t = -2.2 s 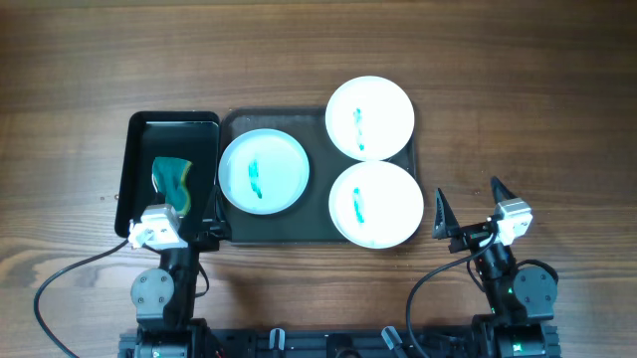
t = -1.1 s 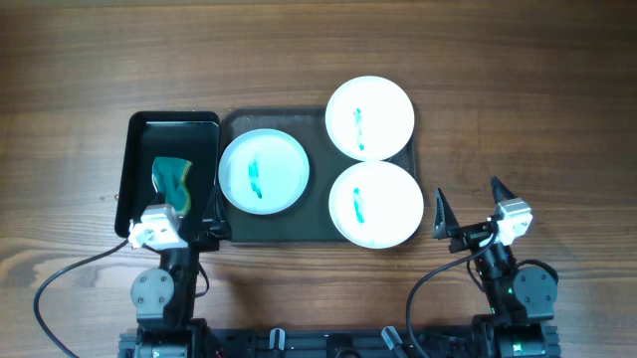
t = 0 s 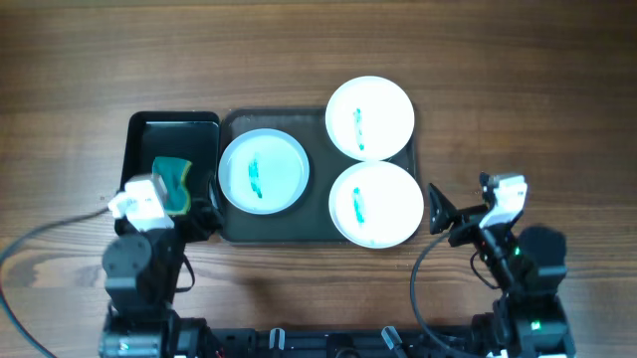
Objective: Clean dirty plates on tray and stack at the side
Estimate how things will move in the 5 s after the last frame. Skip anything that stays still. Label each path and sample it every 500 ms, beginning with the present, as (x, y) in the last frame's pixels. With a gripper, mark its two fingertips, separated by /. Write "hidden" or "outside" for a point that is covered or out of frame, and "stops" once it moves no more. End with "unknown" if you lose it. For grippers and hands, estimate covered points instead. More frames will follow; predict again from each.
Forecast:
light blue plate: (264, 171) (264, 171) (264, 171) (264, 171) (264, 171) (263, 176) (263, 175) (264, 175) (273, 173) (281, 171) (285, 170)
green and yellow sponge: (171, 186) (171, 186) (171, 186) (171, 186) (171, 186) (170, 190) (170, 192) (175, 190) (198, 178) (221, 165) (243, 162)
robot's left gripper: (154, 180)/(208, 173) (144, 170)/(203, 158) (177, 168)/(228, 155) (153, 173)/(206, 154) (154, 174)/(206, 154) (134, 184)/(180, 164) (155, 183)/(187, 175) (164, 187)/(183, 182) (174, 186)/(174, 186) (216, 143)/(216, 142) (252, 150)/(253, 150)
robot's right gripper: (430, 184)/(477, 173) (423, 148)/(469, 146) (389, 139)/(420, 136) (320, 153)/(335, 153) (303, 171)/(313, 169) (303, 166)/(303, 166) (303, 166)/(303, 166) (303, 166)/(303, 166) (303, 166)/(303, 166) (326, 166)/(326, 166) (327, 165)/(328, 165)

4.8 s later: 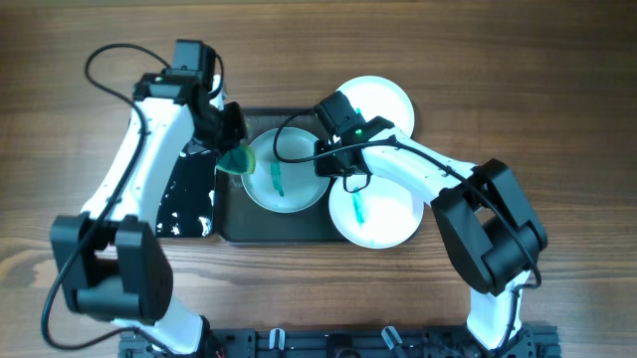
light blue plate: (286, 170) (283, 171) (280, 173) (273, 179) (283, 167) (274, 180) (279, 175) stops
green and yellow sponge: (235, 157) (255, 169) (270, 181) (259, 192) (282, 170) (266, 190) (275, 192) (265, 195) (284, 187) (274, 175) (293, 194)
robot's left gripper: (237, 142)/(237, 142) (259, 163)/(259, 163) (291, 168)/(291, 168) (254, 180)/(254, 180) (289, 155)/(289, 155) (266, 178)/(266, 178) (279, 178)/(279, 178) (250, 177)/(250, 177) (300, 181)/(301, 181) (260, 160)/(260, 160) (303, 184)/(303, 184)
robot's right gripper: (328, 165)/(328, 165) (324, 167)/(324, 167) (321, 167)/(322, 167) (314, 174)/(314, 174) (322, 168)/(323, 168) stops

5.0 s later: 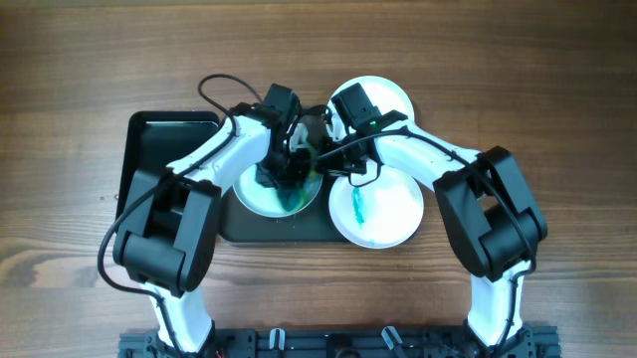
light blue plate: (278, 175) (277, 171) (274, 175) (286, 165) (288, 131) (284, 111) (283, 138) (339, 151) (432, 153) (484, 157) (476, 163)
green and yellow sponge: (293, 194) (282, 168) (246, 165) (206, 152) (197, 152) stops
robot's left gripper: (303, 184)/(303, 184) (269, 155)/(269, 155) (244, 162)/(244, 162) (188, 135)/(188, 134) stops
robot's right gripper: (318, 170)/(318, 170) (318, 169)/(318, 169) (314, 173)/(315, 173) (336, 161)/(336, 161) (339, 125)/(340, 125) (321, 97)/(321, 97) (316, 119)/(317, 119) (367, 113)/(368, 113) (535, 145)/(535, 145) (515, 188)/(516, 189) (479, 176)/(489, 184)

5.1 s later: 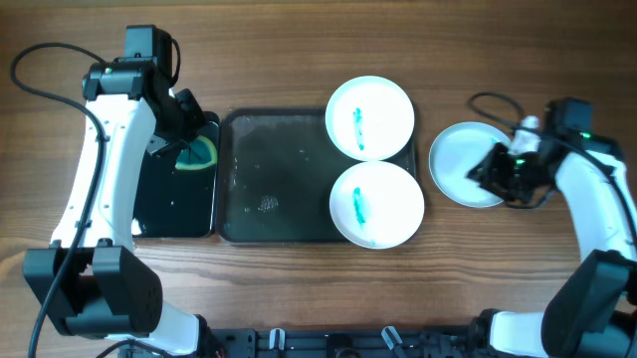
white plate: (376, 204) (376, 204) (374, 208) (327, 191) (288, 174) (288, 175) (288, 176) (287, 178) (287, 180) (279, 185) (279, 183)
green and yellow sponge: (197, 153) (198, 152) (199, 151) (199, 151) (201, 150) (205, 149) (229, 162) (260, 180) (275, 184) (283, 196) (264, 194)
robot's left gripper: (188, 136)/(188, 136) (189, 136)/(189, 135) (191, 134)/(191, 134) (191, 134)/(191, 134) (191, 134)/(191, 134) (194, 133)/(194, 133) (253, 143)/(253, 143) (265, 167)/(265, 167) (298, 174)/(298, 174) (281, 185)/(281, 185) (250, 186)/(250, 186)
robot's right gripper: (467, 175)/(477, 182) (423, 192)/(432, 192) (418, 202)/(419, 202) (363, 188)/(364, 188) (334, 179)/(334, 179) (333, 175)/(335, 175) (329, 174)/(329, 174) (328, 175)/(328, 175) (329, 175)/(330, 175) (322, 180)/(322, 180) (321, 181)/(321, 181)

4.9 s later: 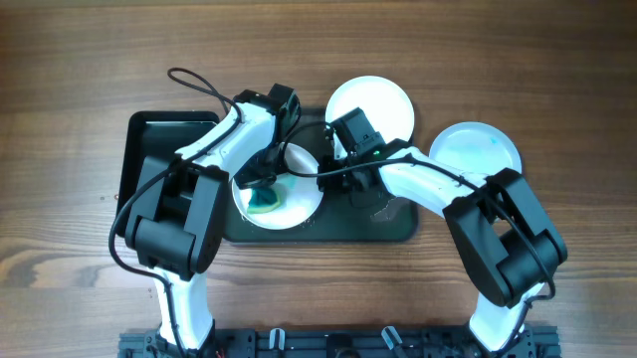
white plate: (278, 186) (291, 164) (286, 173) (284, 177) (286, 170) (290, 169) (286, 177) (286, 182) (293, 180) (298, 182) (303, 185)
green and yellow sponge: (263, 198) (271, 170) (283, 186) (275, 192) (274, 176) (292, 169) (282, 177) (271, 189) (272, 189) (256, 176) (240, 163)
robot's left gripper: (252, 186)/(253, 186) (279, 155)/(279, 155) (313, 184)/(313, 184) (267, 181)/(267, 181) (267, 157)/(267, 157) (315, 159)/(315, 159) (262, 160)/(262, 160) (270, 192)/(270, 192) (299, 163)/(300, 163) (266, 159)/(266, 159) (237, 137)/(237, 137)
robot's right gripper: (321, 181)/(321, 181) (332, 172)/(333, 172) (329, 174)/(330, 175) (326, 176)/(327, 176) (328, 174)/(328, 174) (332, 172)/(332, 172) (325, 175)/(326, 175) (325, 177)/(326, 177) (335, 171)/(335, 171) (334, 171)/(335, 171) (338, 183)/(338, 183)

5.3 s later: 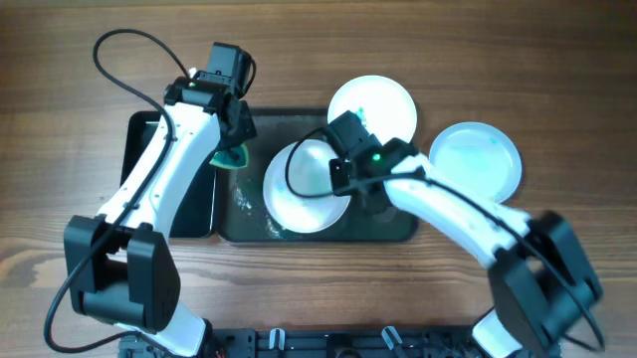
white plate: (307, 186) (320, 146) (328, 117) (326, 125) (342, 148) (397, 154) (452, 161) (474, 163) stops
green and yellow sponge: (230, 155) (231, 156) (231, 156) (232, 156) (232, 156) (232, 156) (232, 156) (234, 157) (240, 158) (251, 159) (251, 159)
robot's left gripper: (226, 136)/(226, 136) (227, 136)/(227, 136) (228, 137)/(228, 137) (228, 137)/(228, 137) (228, 138)/(228, 138) (228, 138)/(228, 137) (228, 138)/(228, 137) (228, 138)/(228, 138) (239, 140)/(239, 140) (248, 142)/(249, 142) (248, 142)/(249, 142)
robot's right gripper: (351, 173)/(352, 173) (368, 143)/(369, 143) (363, 124)/(363, 124) (360, 124)/(360, 124) (371, 144)/(371, 144) (485, 146)/(485, 146) (531, 178)/(532, 179) (497, 152)/(506, 158) (426, 108)/(438, 111) (405, 121)/(411, 122) (412, 123)/(413, 123)

